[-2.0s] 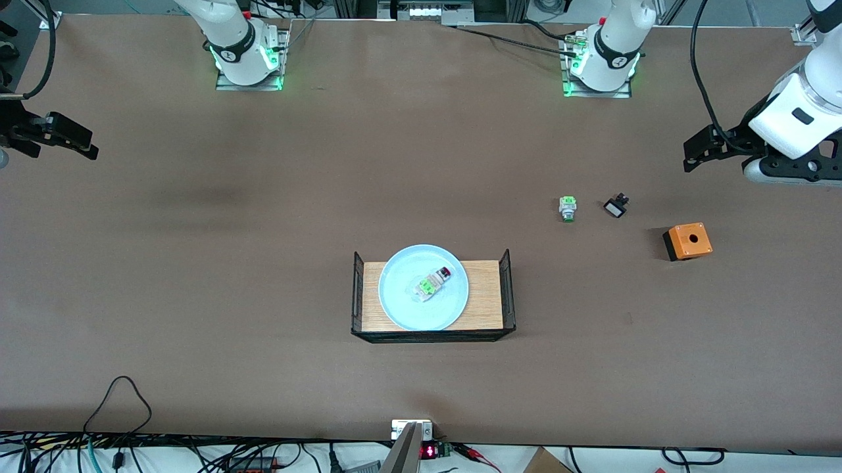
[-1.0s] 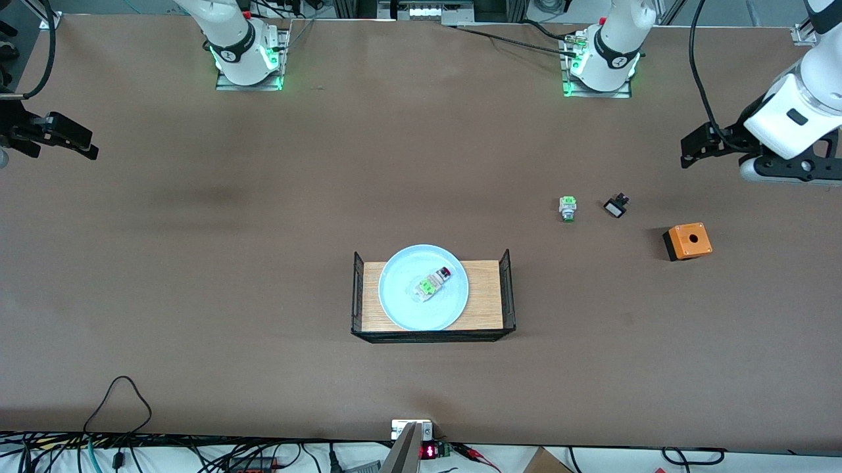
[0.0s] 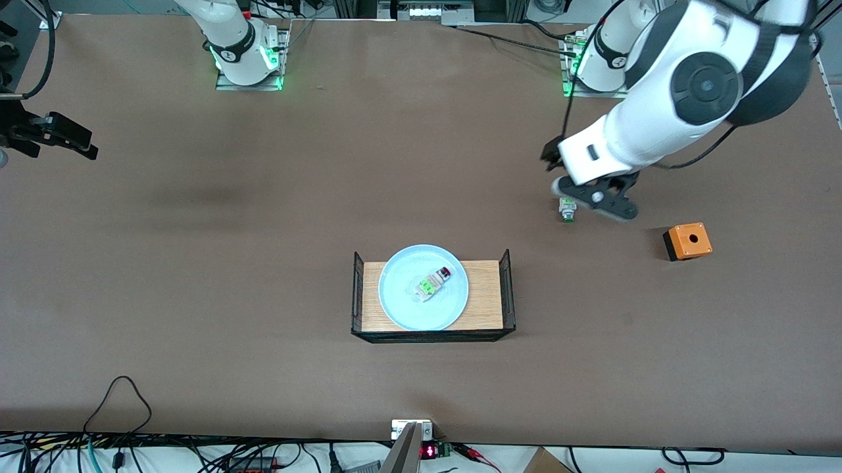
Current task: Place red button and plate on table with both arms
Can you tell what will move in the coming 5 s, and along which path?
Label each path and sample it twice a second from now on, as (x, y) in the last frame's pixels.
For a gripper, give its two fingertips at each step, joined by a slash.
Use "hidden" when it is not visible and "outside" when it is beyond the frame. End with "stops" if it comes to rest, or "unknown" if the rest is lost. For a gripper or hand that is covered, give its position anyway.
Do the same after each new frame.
red push button with green-white body: (433, 282) (433, 282) (433, 282) (433, 282) (433, 282) (433, 282) (433, 282) (456, 274) (512, 253) (565, 258) (618, 266)
robot's left gripper: (551, 166)/(595, 184) (442, 214)/(481, 241) (414, 248)/(448, 275) (419, 256)/(450, 282) (421, 263)/(451, 290) (422, 266)/(449, 290) (423, 279)/(438, 293) (427, 271)/(441, 283) (494, 240)/(513, 251) (597, 235)/(616, 245) (636, 252)/(649, 266)
robot's right gripper: (40, 153)/(93, 155) (40, 153)/(93, 155) (40, 153)/(93, 155) (41, 153)/(95, 155) (41, 153)/(95, 155) (41, 153)/(95, 155) (41, 153)/(95, 155) (41, 153)/(95, 155) (41, 153)/(95, 155) (54, 155)/(106, 155) (63, 157)/(115, 157)

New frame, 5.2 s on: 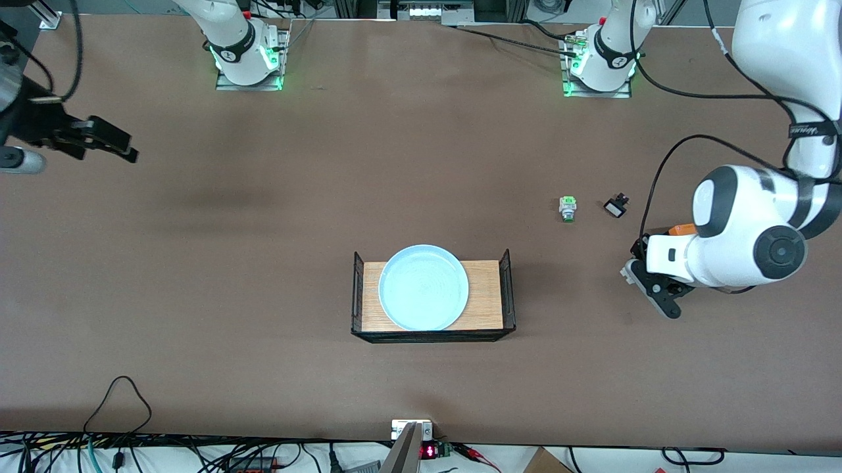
robot's left gripper: (633, 260)/(644, 274) (629, 273)/(637, 287) (623, 273)/(630, 288) (626, 256)/(644, 289) (637, 220)/(665, 249) (662, 181)/(706, 194) (711, 178)/(765, 175) (701, 164)/(754, 161) stops
robot's right gripper: (85, 155)/(133, 158) (191, 154)/(235, 167) (278, 166)/(315, 186) (331, 174)/(361, 200) (370, 203)/(396, 230) (378, 231)/(402, 258) (386, 239)/(409, 265) (388, 244)/(409, 266) (392, 250)/(408, 268) (401, 260)/(402, 261) (403, 259)/(404, 260)

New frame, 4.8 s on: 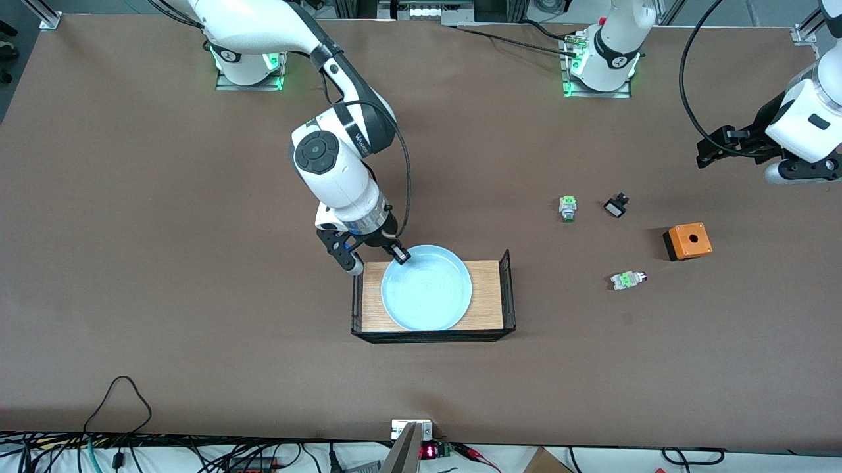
light blue plate: (426, 288) (432, 284) (421, 272) (383, 253) (314, 235) (275, 223) (243, 212) (227, 209) (230, 212) (232, 208) (231, 204)
robot's right gripper: (401, 260)/(402, 261) (408, 257)/(409, 258) (396, 241)/(397, 242) (347, 223)/(348, 224) (275, 212)/(276, 213) (204, 213)/(205, 214) (188, 204)/(190, 204) (182, 206)/(184, 206) (190, 208)/(191, 209) (193, 204)/(194, 204) (193, 201)/(194, 201)

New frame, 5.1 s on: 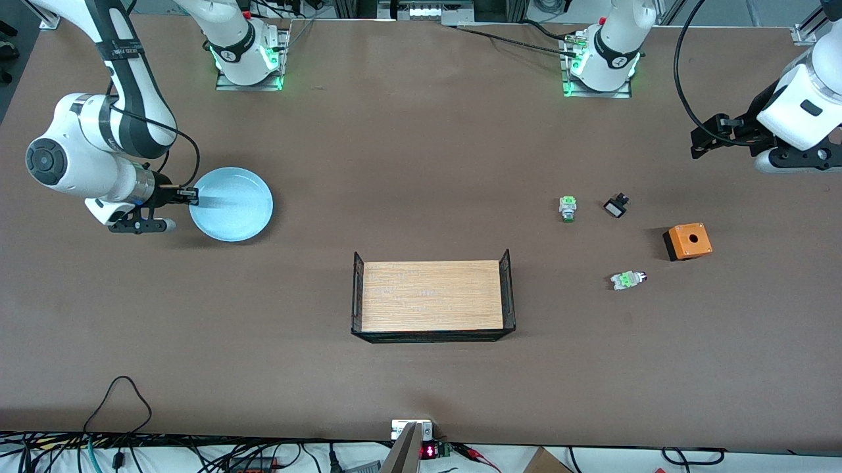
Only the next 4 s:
robot's right gripper: (193, 201)/(194, 201) (197, 199)/(198, 199) (195, 201)/(202, 200) (174, 204)/(203, 203) (142, 204)/(179, 203) (135, 197)/(176, 198) (85, 192)/(133, 193) (31, 167)/(84, 171) (40, 166)/(92, 170)

